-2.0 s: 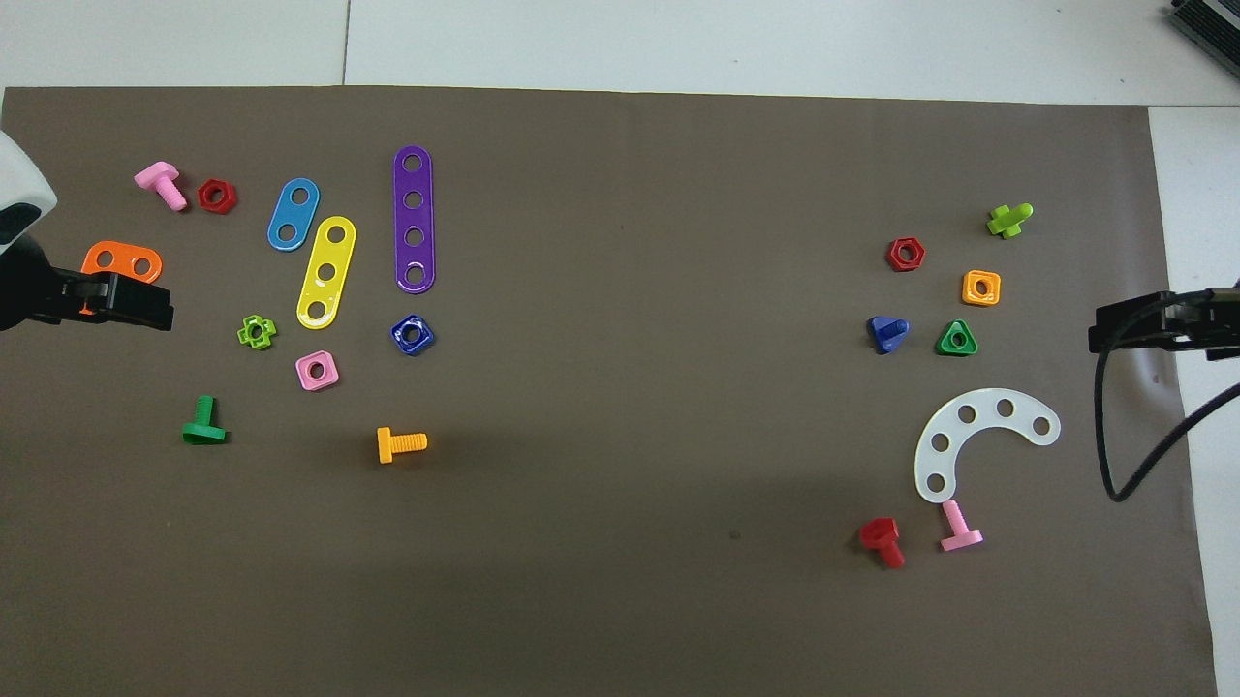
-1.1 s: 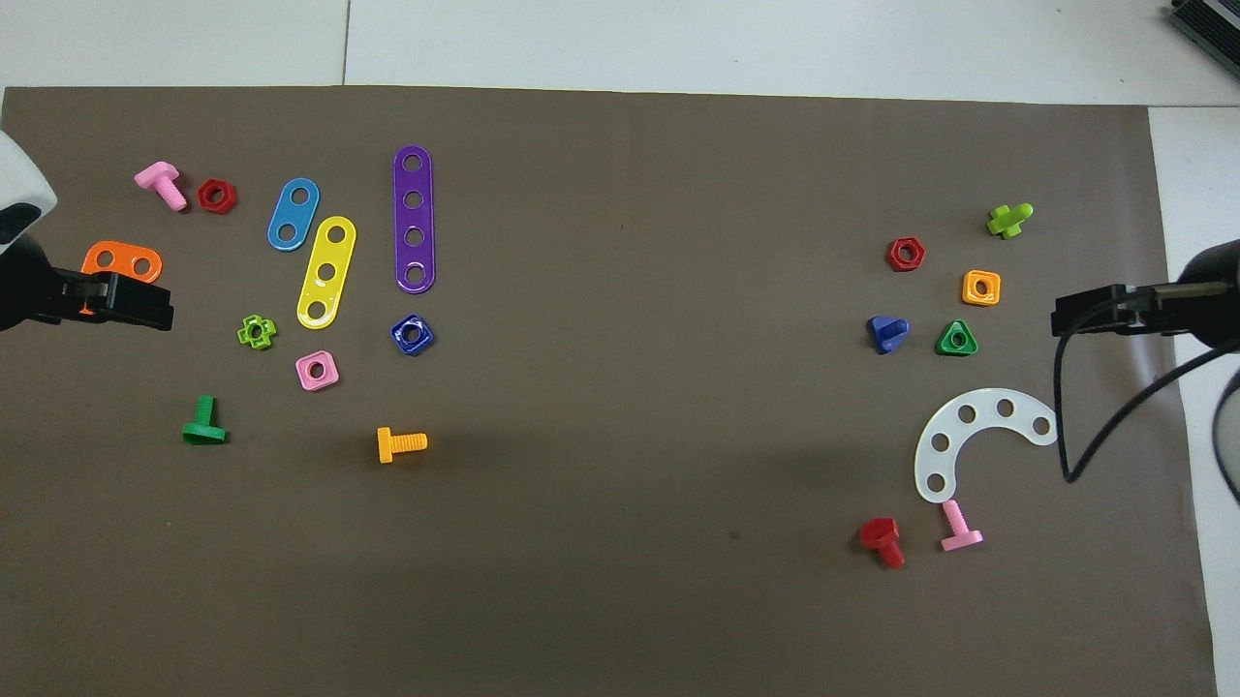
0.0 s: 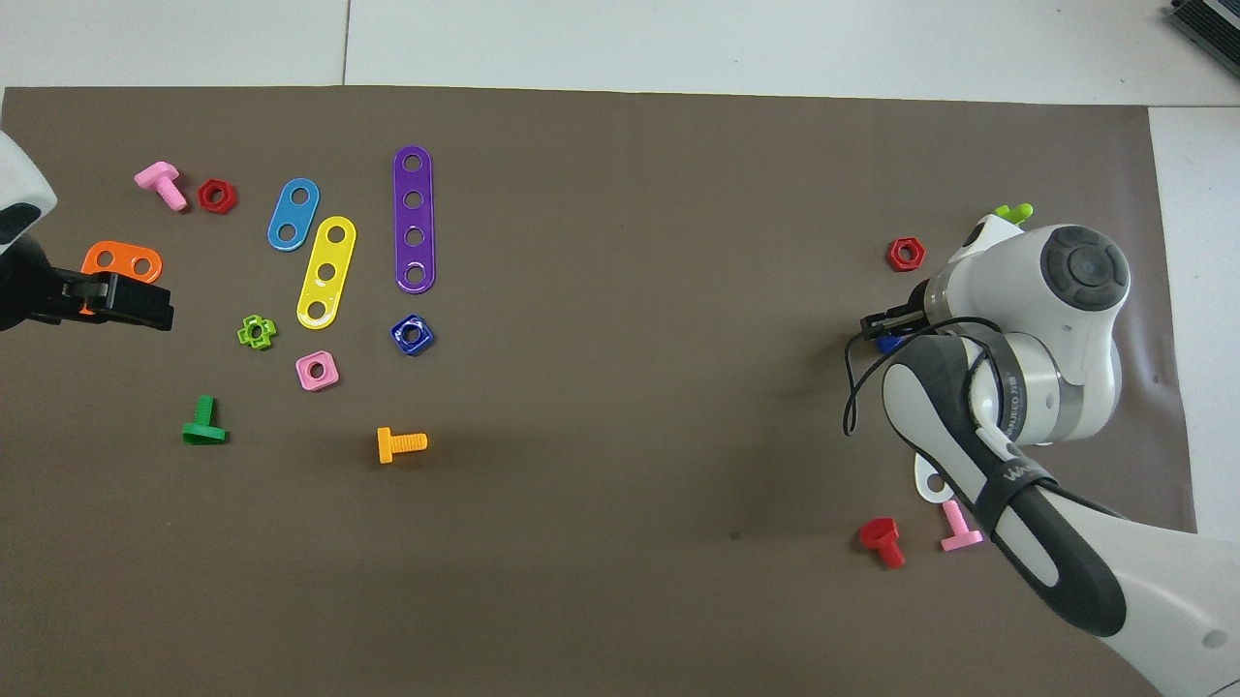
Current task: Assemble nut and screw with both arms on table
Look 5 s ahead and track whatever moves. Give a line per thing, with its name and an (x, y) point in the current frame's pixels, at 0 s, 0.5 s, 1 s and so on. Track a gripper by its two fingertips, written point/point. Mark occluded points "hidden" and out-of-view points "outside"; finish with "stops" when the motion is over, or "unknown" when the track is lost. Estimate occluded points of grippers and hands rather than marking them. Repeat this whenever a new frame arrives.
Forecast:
blue triangular-head screw: (887, 333) (887, 333) (887, 332) (865, 308) (845, 285) hidden hidden hidden hidden hidden (601, 356)
robot's right gripper: (920, 318)/(870, 329) (910, 328)/(880, 335) (904, 330)/(886, 335) (906, 308)/(892, 310) (815, 276)/(799, 275) (664, 321)/(649, 318) (619, 347)/(605, 344) (609, 356)/(595, 353) (646, 341)/(582, 325) (847, 272)/(765, 245) (1101, 304)/(1000, 286)

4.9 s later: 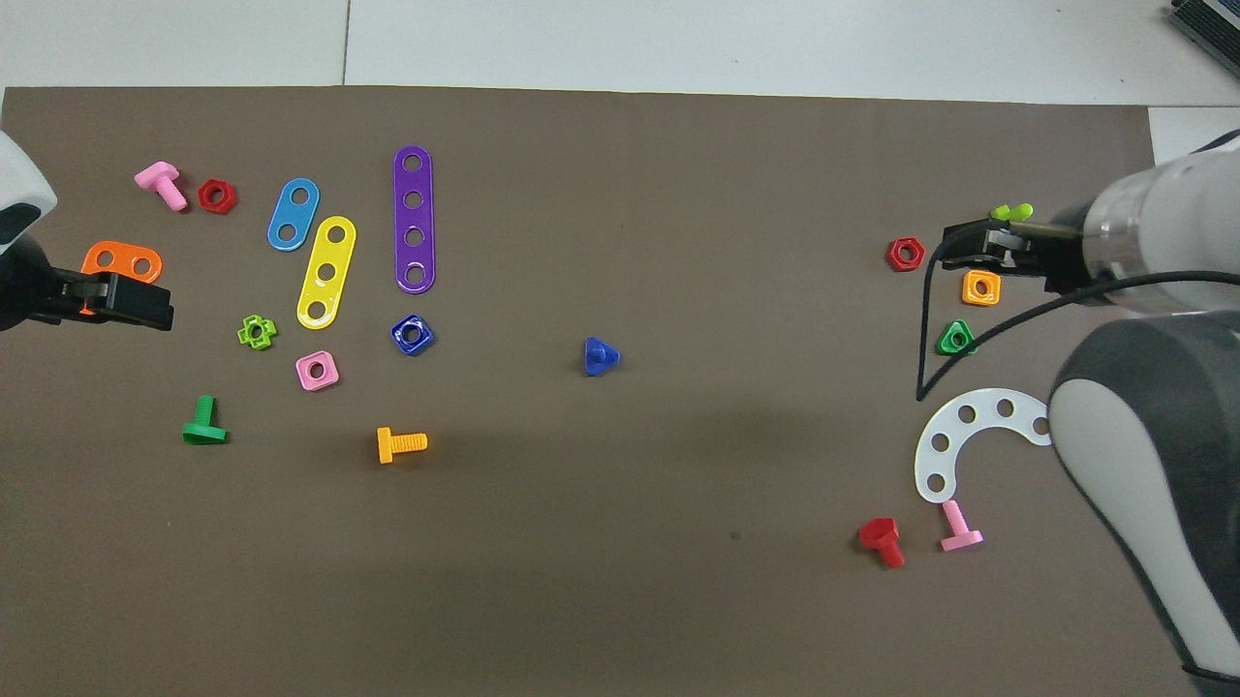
blue square nut: (413, 335) (413, 335) (413, 335) (413, 335) (413, 335) (413, 335) (413, 335) (413, 335) (413, 335) (413, 334) (453, 287)
robot's left gripper: (158, 315)/(53, 311) (159, 315)/(53, 311) (185, 290)/(82, 284) (339, 287)/(255, 291) (389, 295)/(323, 314) (414, 294)/(363, 319) (422, 311)/(377, 334) (429, 322)/(389, 343) (431, 326)/(395, 346) (427, 327)/(397, 342) (471, 280)/(437, 294)
robot's right gripper: (1069, 288)/(971, 269) (1215, 357)/(1105, 342) (1218, 352)/(1105, 340) (1212, 352)/(1100, 340) (1204, 354)/(1093, 342) stops

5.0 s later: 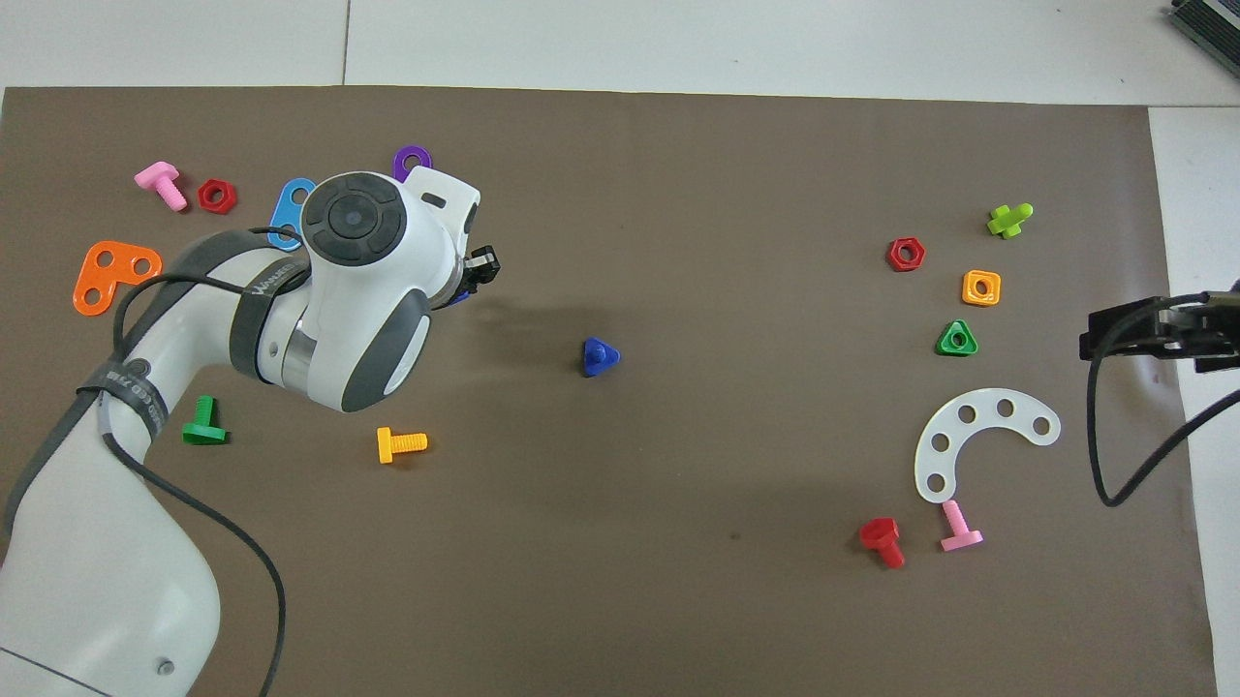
blue square nut: (453, 287) hidden hidden hidden hidden hidden hidden hidden (601, 354) stops
robot's left gripper: (468, 281)/(434, 295) (568, 281)/(533, 290) (608, 302)/(573, 308) (610, 324)/(575, 328) (613, 340)/(578, 343) stops

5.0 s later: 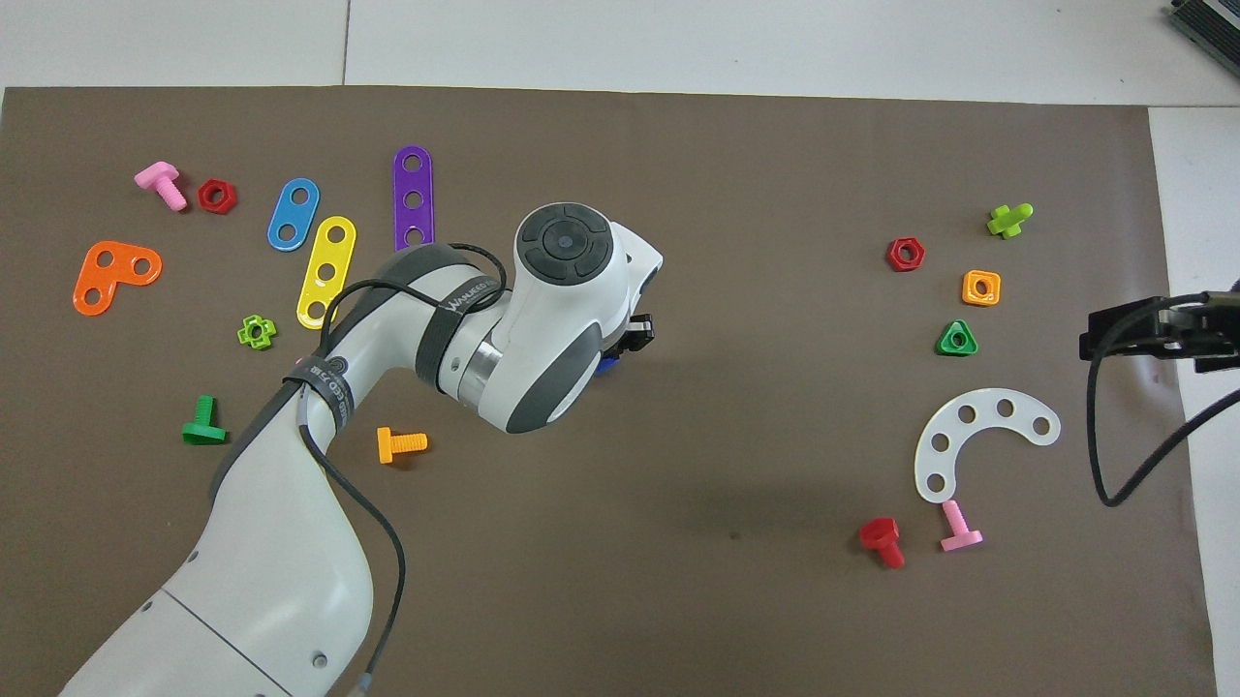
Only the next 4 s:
robot's left gripper: (612, 347)/(577, 351) (613, 351)/(579, 355) (617, 356)/(582, 360) (627, 346)/(568, 353) (519, 263)/(455, 275) (325, 245)/(250, 249) (221, 277)/(132, 278) (211, 279)/(104, 280) (212, 282)/(107, 276)

